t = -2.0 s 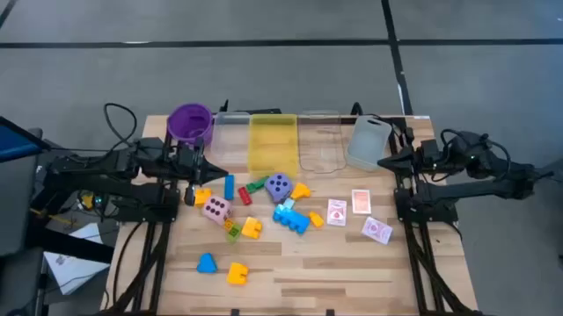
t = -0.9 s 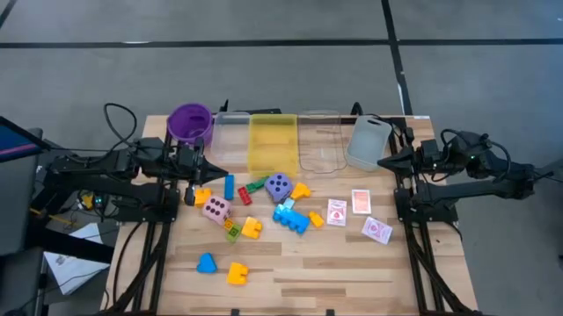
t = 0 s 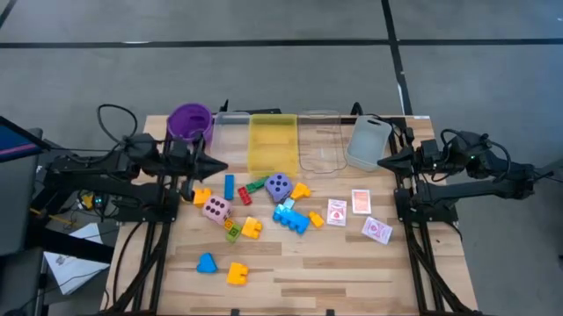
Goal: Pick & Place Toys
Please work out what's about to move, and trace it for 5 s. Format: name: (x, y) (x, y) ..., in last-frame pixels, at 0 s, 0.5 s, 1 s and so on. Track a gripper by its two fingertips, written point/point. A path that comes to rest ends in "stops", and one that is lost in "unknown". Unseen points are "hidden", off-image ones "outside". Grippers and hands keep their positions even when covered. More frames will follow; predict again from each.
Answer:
robot's left gripper: (229, 164)/(229, 164) (229, 155)/(229, 155) (233, 142)/(233, 142) (257, 160)/(257, 160) (255, 148)/(254, 151) (272, 160)/(268, 174) (285, 190)/(280, 207) (297, 207)/(292, 222) (297, 213)/(292, 227) stops
robot's right gripper: (376, 163)/(376, 163) (376, 162)/(376, 162) (379, 159)/(379, 159) (376, 163)/(376, 163) (358, 166)/(356, 161) (349, 167)/(346, 160) (340, 168)/(338, 162) (339, 180)/(337, 173) (340, 188)/(337, 180) stops

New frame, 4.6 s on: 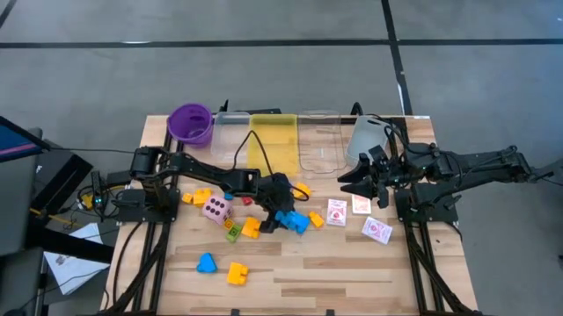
large blue toy block: (291, 219) (291, 219) (291, 219) (291, 219) (291, 219) (291, 219) (291, 219) (291, 219) (290, 218) (290, 215) (292, 201)
robot's left gripper: (294, 213)/(287, 230) (297, 211)/(291, 229) (304, 202)/(301, 222) (303, 196)/(299, 217) (300, 212)/(297, 231) (302, 214)/(296, 233) (297, 212)/(292, 230) (291, 213)/(286, 230) (291, 213)/(286, 230) (291, 215)/(288, 229) (299, 193)/(298, 210)

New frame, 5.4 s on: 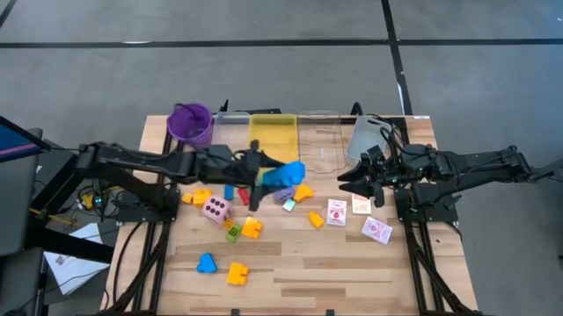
large blue toy block: (283, 175) (276, 158) (267, 142) (250, 124) (228, 120) (228, 129) (229, 137) stops
robot's left gripper: (286, 164)/(288, 182) (276, 150)/(282, 167) (262, 131)/(274, 145) (241, 117)/(255, 125) (220, 113)/(235, 115) (226, 122)/(242, 125) (262, 139)/(269, 147) (272, 188)/(270, 208) (256, 212)/(248, 234) (262, 213)/(256, 236) (259, 219)/(251, 242)
robot's right gripper: (339, 187)/(337, 180) (339, 187)/(337, 180) (338, 185)/(337, 178) (338, 185)/(337, 178) (338, 185)/(337, 178) (338, 185)/(337, 178) (338, 185)/(337, 178) (332, 189)/(332, 181) (324, 196)/(323, 188) stops

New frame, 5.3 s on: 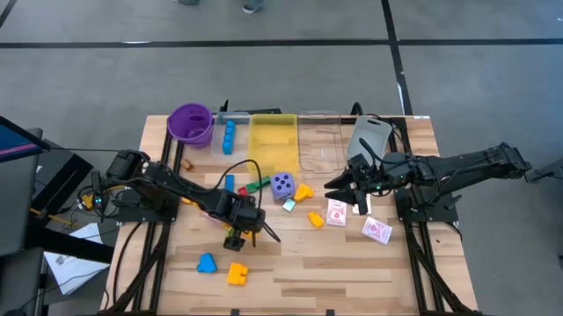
yellow toy block: (252, 227) (252, 227) hidden (255, 225) (255, 225) (264, 220) (271, 203) (264, 171) (257, 139) (248, 117) (240, 115)
robot's left gripper: (250, 217)/(243, 240) (253, 217)/(248, 240) (252, 212)/(256, 233) (248, 212)/(263, 226) (250, 218)/(260, 227) (262, 221)/(266, 225) (276, 207)/(275, 213) (234, 223)/(225, 230) (268, 157)/(269, 164) (242, 118)/(249, 120) (237, 115)/(244, 117)

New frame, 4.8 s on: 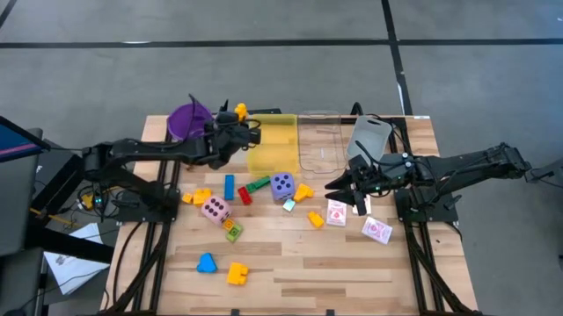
yellow toy block: (239, 114) (241, 115) hidden hidden (240, 133) stops
robot's left gripper: (237, 116)/(243, 117) (238, 118)/(248, 121) (236, 120)/(249, 123) (276, 171)/(279, 180) (276, 202)/(275, 214) (243, 238)/(236, 255) (219, 267)/(206, 288) (237, 267)/(230, 289) (240, 263)/(236, 285) stops

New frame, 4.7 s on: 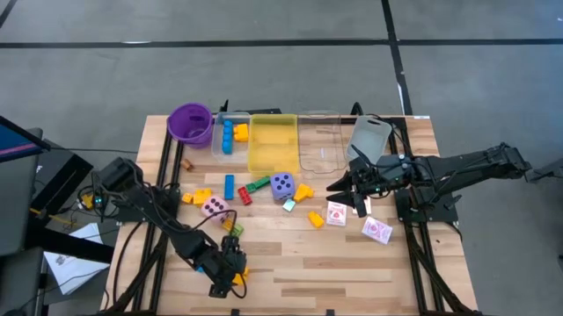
yellow toy block: (238, 274) (238, 275) (238, 276) (240, 273) (245, 233) (244, 157) (237, 132) (237, 141) (237, 146) stops
robot's left gripper: (241, 262)/(236, 285) (242, 265)/(238, 287) (238, 268)/(233, 290) (240, 267)/(238, 285) (251, 226)/(254, 244) (239, 141)/(252, 153) (228, 122)/(243, 129) (224, 118)/(241, 125) (228, 121)/(244, 128) (257, 160)/(262, 177) (266, 199)/(266, 219)

